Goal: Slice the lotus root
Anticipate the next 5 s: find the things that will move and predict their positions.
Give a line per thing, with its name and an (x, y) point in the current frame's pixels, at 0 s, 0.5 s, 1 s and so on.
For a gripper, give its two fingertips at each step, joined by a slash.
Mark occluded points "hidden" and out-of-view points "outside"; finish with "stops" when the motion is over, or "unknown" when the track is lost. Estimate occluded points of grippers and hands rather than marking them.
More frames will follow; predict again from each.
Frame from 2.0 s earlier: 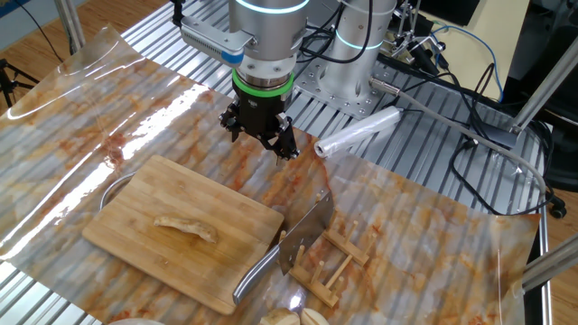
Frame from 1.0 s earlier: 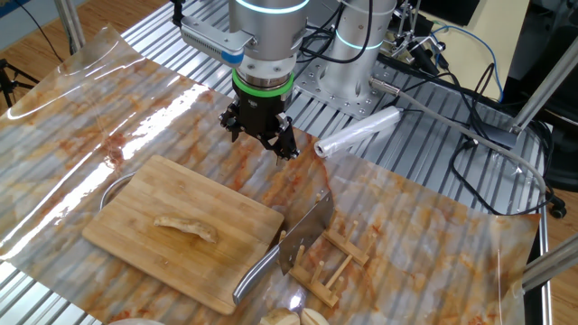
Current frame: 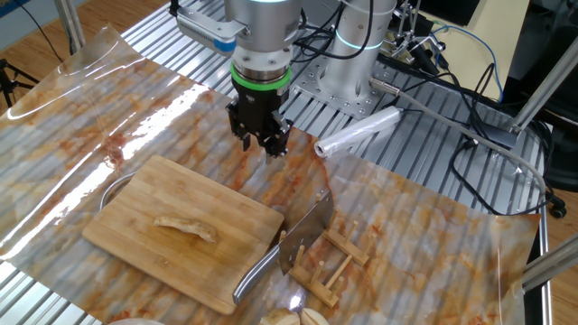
gripper: (268, 161)/(248, 150) (261, 159)/(254, 155) (258, 158)/(258, 158) (263, 168)/(263, 168) (271, 184)/(263, 178) (278, 199)/(271, 193) (288, 215)/(276, 205) (293, 219)/(280, 207) stops

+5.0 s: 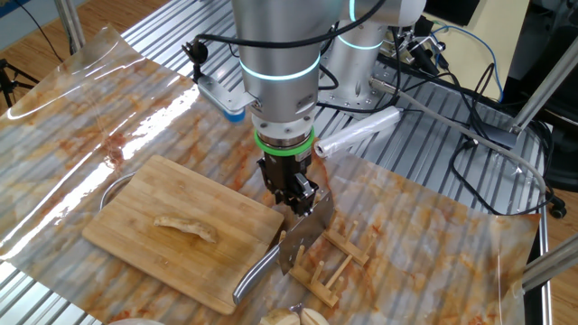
gripper: (297, 217)/(283, 205) (298, 220)/(280, 204) (299, 220)/(281, 204) (299, 220)/(281, 204) (299, 220)/(281, 204) (297, 219)/(283, 206) (297, 219)/(285, 207) (299, 225)/(286, 213) (301, 234)/(289, 222) (303, 241)/(291, 229) (302, 245)/(289, 233)

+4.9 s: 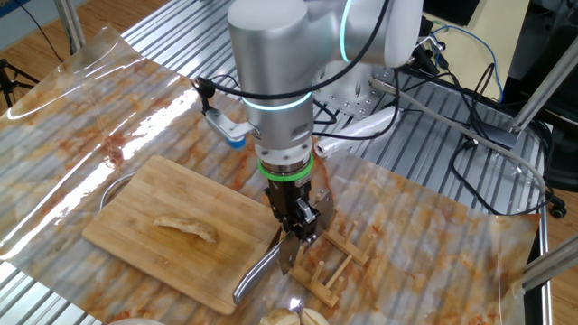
steel cleaver: (290, 243) (290, 243) (290, 243) (290, 243) (290, 243) (290, 243) (291, 242) (292, 241) (294, 242) (297, 241) (300, 237)
gripper: (302, 245)/(290, 233) (301, 248)/(289, 237) (303, 250)/(291, 239) (304, 253)/(292, 242) (304, 255)/(292, 244) (305, 257)/(293, 246) (303, 255)/(296, 249) (303, 252)/(303, 252) (305, 253)/(305, 253) (308, 250)/(308, 250) (310, 244)/(309, 243)

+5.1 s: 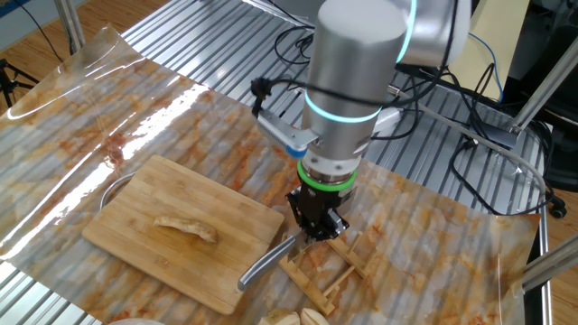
steel cleaver: (301, 237) (301, 225) (292, 213) (254, 205) (221, 206) (184, 206) (160, 205) (136, 205) stops
gripper: (311, 239)/(311, 239) (313, 226)/(313, 226) (301, 215)/(301, 215) (263, 207)/(262, 206) (220, 204)/(220, 204) (186, 205)/(186, 205) (161, 204)/(160, 204) (148, 212)/(148, 212) stops

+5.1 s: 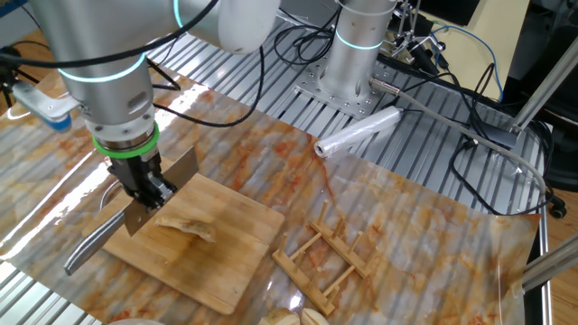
steel cleaver: (140, 206) (124, 200) (135, 203) (163, 211) (186, 224) (201, 235) (204, 238) (197, 231) (188, 227) stops
gripper: (151, 210)/(151, 210) (135, 204)/(135, 203) (149, 206)/(148, 206) (182, 216)/(182, 216) (206, 230)/(205, 229) (213, 240)/(212, 239) (216, 243)/(216, 243) (209, 232)/(209, 232) (198, 228)/(198, 228) (197, 228)/(197, 228) (201, 232)/(200, 232)

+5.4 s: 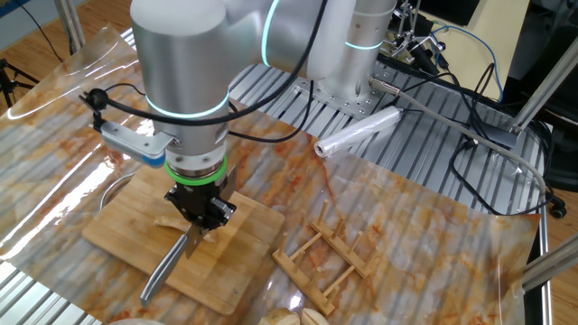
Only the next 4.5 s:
steel cleaver: (192, 231) (194, 236) (196, 245) (198, 243) (199, 242) (196, 243) (194, 239) (192, 232) stops
gripper: (203, 232)/(203, 231) (203, 238)/(203, 237) (207, 246)/(206, 246) (208, 244)/(208, 244) (207, 246)/(207, 245) (206, 248)/(205, 248) (205, 241)/(205, 241) (202, 234)/(202, 234) stops

